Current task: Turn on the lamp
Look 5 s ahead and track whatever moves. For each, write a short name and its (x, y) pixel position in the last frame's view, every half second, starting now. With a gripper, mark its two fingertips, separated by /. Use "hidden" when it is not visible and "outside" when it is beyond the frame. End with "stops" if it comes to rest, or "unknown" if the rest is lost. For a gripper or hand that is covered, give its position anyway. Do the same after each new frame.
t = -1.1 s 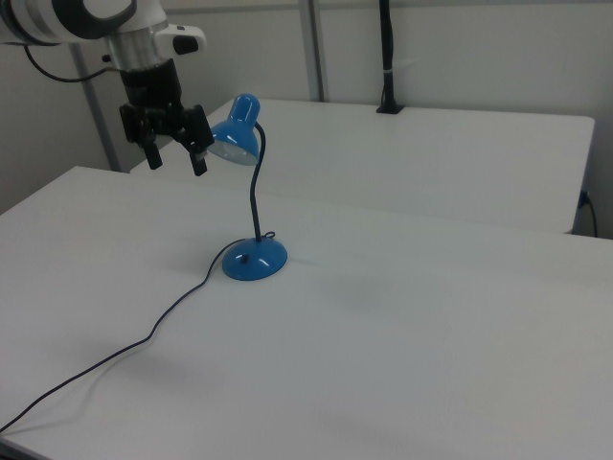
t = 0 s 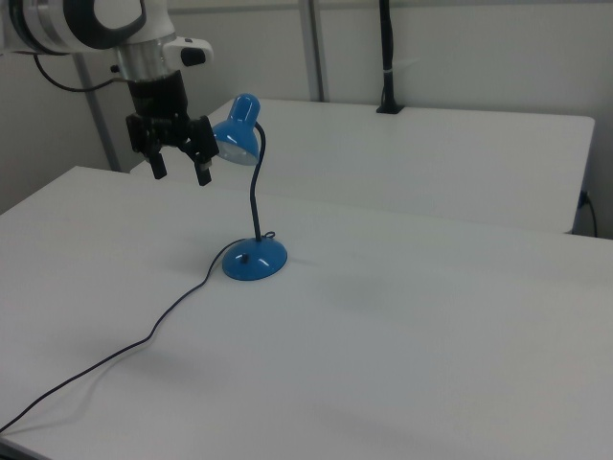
gripper: (205, 183)/(165, 178) (202, 190)/(176, 187) (192, 191)/(185, 191) (210, 210)/(209, 210) (217, 230)/(217, 230) (231, 237)/(230, 237) (241, 250)/(241, 250) (244, 254)/(244, 254) (247, 254)/(247, 254) stops

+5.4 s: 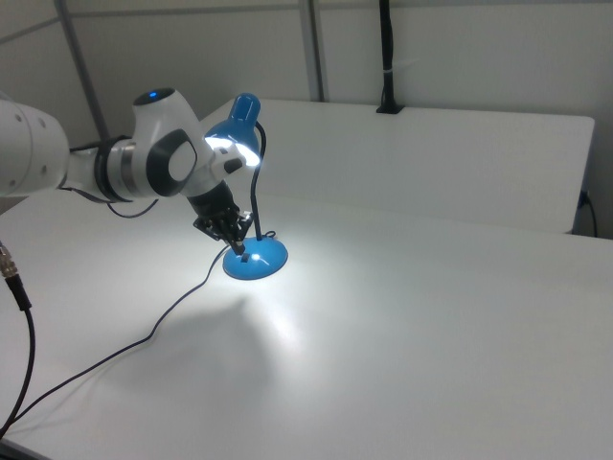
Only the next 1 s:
gripper: (243, 252)/(243, 252) (224, 240)/(224, 240) (196, 210)/(191, 209)

